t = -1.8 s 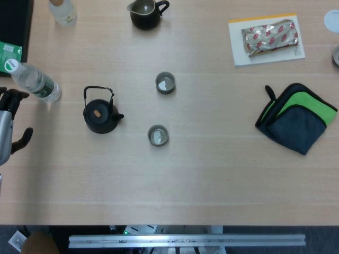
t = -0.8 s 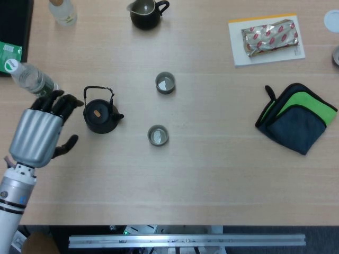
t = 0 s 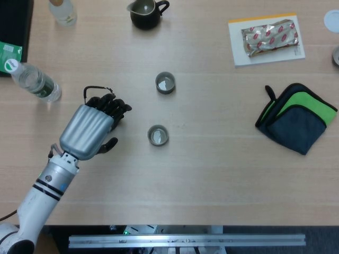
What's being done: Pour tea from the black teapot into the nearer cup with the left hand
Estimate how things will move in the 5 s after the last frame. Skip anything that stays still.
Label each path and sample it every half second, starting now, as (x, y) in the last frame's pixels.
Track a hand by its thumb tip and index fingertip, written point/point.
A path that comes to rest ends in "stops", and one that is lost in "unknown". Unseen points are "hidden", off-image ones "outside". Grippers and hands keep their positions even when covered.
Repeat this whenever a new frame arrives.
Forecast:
black teapot: (102, 114) (102, 114) (102, 114) (102, 114) (102, 114) (102, 114) (101, 115) (101, 117) (101, 119) stops
five-fingered robot hand: (116, 139)/(131, 108) (122, 133)/(137, 97) (135, 128)/(138, 90) (135, 122)/(132, 85) (132, 115)/(125, 80) (128, 114)/(120, 83) (126, 114)/(115, 86) (122, 115)/(109, 90) (115, 122)/(102, 100) (108, 137)/(97, 111) (107, 147)/(98, 118)

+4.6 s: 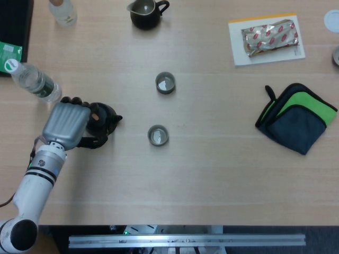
five-fingered robot hand: (106, 138)/(96, 112) (108, 150)/(99, 120) (107, 154)/(100, 125) (104, 157)/(97, 127) (102, 158)/(96, 128) (105, 159)/(100, 130) (107, 162)/(103, 133) (107, 164)/(102, 135) (106, 165)/(101, 137) (105, 165)/(101, 138) (105, 166)/(100, 142)

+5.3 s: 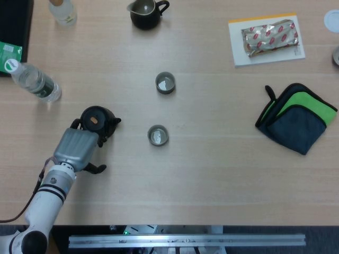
black teapot: (99, 124) (99, 123) (100, 124) (104, 133) (100, 124) (96, 120) (99, 120) (104, 121) (113, 122) (122, 123) (128, 123)
five-fingered robot hand: (105, 167)/(100, 146) (108, 162)/(99, 150) (119, 148)/(98, 147) (113, 137)/(97, 133) (109, 123)/(94, 125) (109, 104)/(92, 122) (108, 111)/(94, 122) (110, 113)/(101, 124) (120, 116)/(111, 126) (132, 119)/(124, 129) (141, 121)/(132, 130)

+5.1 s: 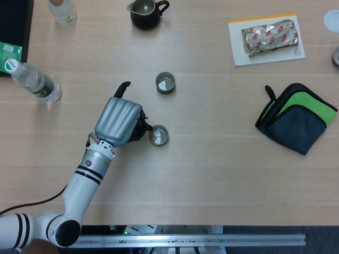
black teapot: (129, 123) (134, 125) (135, 124) (134, 122) (133, 121) (132, 121) (132, 121) (133, 123) (134, 128) (127, 122) (116, 118)
five-fingered robot hand: (142, 122)/(133, 131) (149, 125)/(139, 134) (150, 126)/(140, 135) (150, 128)/(139, 136) (149, 130)/(138, 137) (148, 132)/(137, 138) (148, 133)/(137, 139) (149, 133)/(138, 140) (149, 130)/(139, 139) (140, 121)/(131, 130) (127, 115)/(118, 125)

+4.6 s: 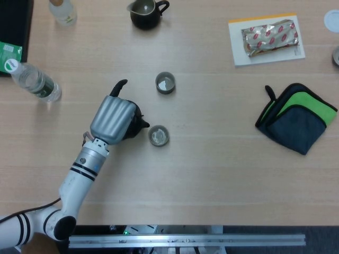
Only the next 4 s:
black teapot: (126, 120) (113, 117) (107, 116) (111, 117) (117, 119) (122, 117) stops
five-fingered robot hand: (138, 119)/(129, 128) (124, 114)/(116, 124) (117, 112)/(108, 123) (118, 113)/(110, 123) (121, 115)/(118, 120) (123, 114)/(129, 105) (119, 114)/(127, 90) (92, 105)/(94, 80) (58, 117)/(58, 93)

